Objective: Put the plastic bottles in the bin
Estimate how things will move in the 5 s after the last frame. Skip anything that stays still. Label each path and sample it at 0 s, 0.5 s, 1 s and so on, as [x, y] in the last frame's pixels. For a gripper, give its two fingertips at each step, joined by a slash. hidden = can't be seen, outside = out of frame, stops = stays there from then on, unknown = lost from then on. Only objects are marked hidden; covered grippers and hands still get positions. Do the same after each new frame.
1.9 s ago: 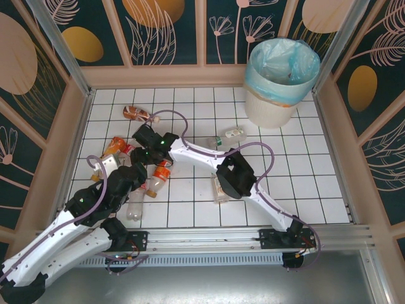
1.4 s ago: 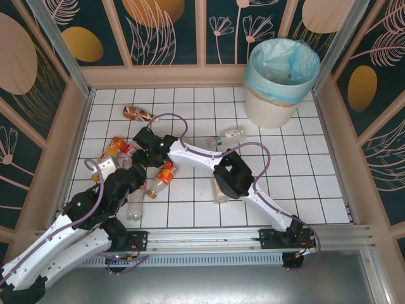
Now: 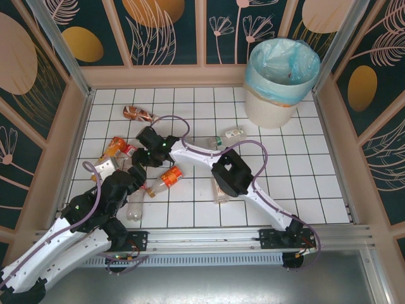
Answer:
clear bottle with red label: [137, 191] [139, 189] [139, 173] hidden hidden hidden hidden [247, 68] [251, 73] stops
clear bottle with orange label: [166, 181] [165, 180] [163, 180] [161, 185] [161, 191] [162, 194] [161, 193] [165, 193] [167, 187] stops
white bin with blue liner: [280, 82] [280, 82] [280, 82] [280, 82] [280, 82] [280, 82] [279, 82] [261, 84] [259, 84] stops
robot's left gripper: [123, 178]/[139, 168] [123, 177]/[139, 167] [115, 162]/[131, 152] [125, 126]/[146, 122] [177, 104]/[197, 107] [191, 97]/[210, 103] [191, 105]/[210, 111] [190, 109]/[209, 116] stops
robot's right gripper: [136, 162]/[146, 163] [140, 162]/[146, 163] [134, 139]/[140, 139] [153, 76]/[162, 74] outside/[291, 1] [286, 23]/[294, 24] [270, 38]/[278, 39] [253, 36]/[261, 38] [274, 35]/[282, 36] [271, 60]/[278, 61] [276, 70]/[282, 72]

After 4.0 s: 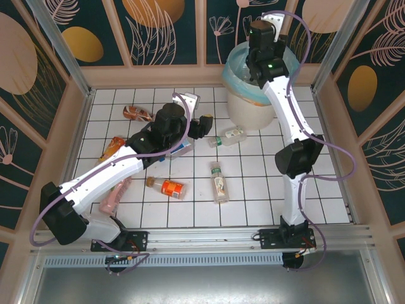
robot's left gripper: [190, 109]/[209, 116] [191, 111]/[209, 118] [192, 111]/[210, 118] [192, 112]/[210, 118] [192, 112]/[211, 119] [186, 112]/[206, 118] [147, 143]/[167, 140] [135, 158]/[153, 152] [131, 159]/[145, 150] [113, 154]/[124, 142] [115, 169]/[126, 156]
robot's right gripper: [275, 35]/[282, 36] [271, 60]/[278, 61] [276, 70]/[282, 72] [270, 53]/[282, 57] [268, 66]/[274, 68] [239, 50]/[250, 50] [203, 122]/[212, 116] [163, 147]/[169, 141] [143, 151]/[149, 146] [135, 158]/[142, 157] [130, 166]/[139, 166]

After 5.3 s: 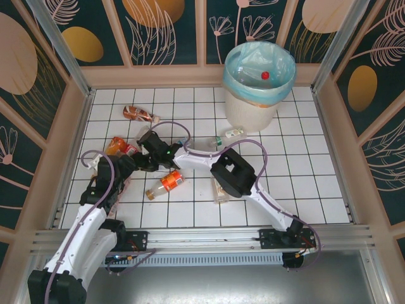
pink bottle: [118, 192] [117, 192] [117, 192] [117, 191] [117, 190] [117, 188] [118, 185] [147, 152] [195, 99] [243, 46] [252, 48]
robot's left gripper: [115, 172]/[126, 159] [116, 174]/[127, 161] [116, 174]/[127, 162] [112, 173]/[123, 160] [111, 175]/[122, 162] [111, 175]/[122, 162] [103, 162]/[116, 149] [69, 133]/[87, 120] [106, 106]/[122, 100] [159, 91]/[174, 90] [176, 89]/[190, 91]
robot's right gripper: [128, 167]/[138, 168] [125, 169]/[134, 170] [124, 169]/[132, 172] [122, 169]/[130, 172] [121, 169]/[129, 172] [123, 170]/[127, 172] [128, 166]/[132, 168] [131, 137]/[135, 138] [172, 78]/[178, 77] [251, 10]/[260, 11] [256, 32]/[263, 32]

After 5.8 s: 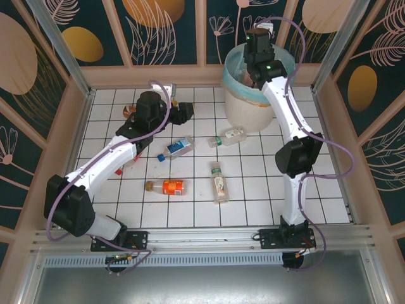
robot's left gripper: [177, 103]/[191, 104] [176, 102]/[190, 104] [176, 102]/[190, 104] [176, 102]/[190, 104] [176, 102]/[190, 104] [175, 103]/[190, 104] [172, 102]/[188, 103] [143, 111]/[162, 109] [128, 163]/[145, 155] [122, 176]/[138, 165] [121, 178]/[137, 166]
robot's right gripper: [257, 48]/[263, 49] [262, 42]/[268, 42] [258, 49]/[264, 49] [258, 67]/[264, 67] [256, 67]/[264, 67] [257, 61]/[263, 61] [245, 54]/[254, 54] [192, 102]/[203, 95] [160, 154]/[166, 143] [161, 163]/[165, 152] [160, 161]/[159, 149]

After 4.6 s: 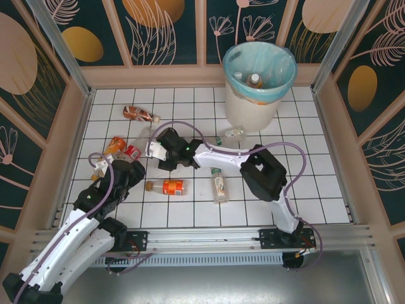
square bottle with blue cap: hidden hidden hidden hidden hidden hidden hidden hidden hidden [187, 143] [225, 100]
robot's left gripper: [122, 177]/[137, 166] [121, 177]/[137, 166] [120, 176]/[135, 165] [120, 177]/[135, 165] [122, 177]/[137, 166] [125, 172]/[141, 162] [128, 163]/[145, 153] [127, 163]/[145, 155] [125, 153]/[143, 145] [118, 146]/[136, 137] [139, 108]/[156, 101]
robot's right gripper: [161, 163]/[164, 151] [159, 160]/[158, 149] [160, 161]/[159, 152] [161, 159]/[161, 153] [166, 156]/[165, 150] [169, 153]/[169, 147] [168, 148]/[168, 143] [168, 148]/[168, 143] [168, 147]/[169, 141] [167, 140]/[169, 134] [198, 77]/[204, 72]

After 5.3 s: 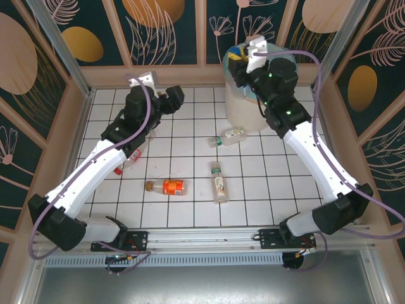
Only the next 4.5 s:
square bottle with blue cap: [246, 77] [263, 68] [261, 70] hidden hidden hidden [268, 82] stops
robot's left gripper: [161, 93]/[178, 88] [184, 84]/[202, 83] [183, 94]/[201, 93] [181, 98]/[199, 97] [179, 99]/[197, 98] [169, 103]/[189, 101] [160, 148]/[177, 145] [157, 161]/[174, 157] stops
robot's right gripper: [231, 54]/[238, 51] [265, 41]/[272, 41] [259, 43]/[265, 43] [267, 43]/[279, 43] [265, 47]/[278, 49] [236, 54]/[249, 53] [193, 97]/[202, 90] [205, 138]/[211, 128] [208, 145]/[214, 133] [213, 150]/[217, 138]

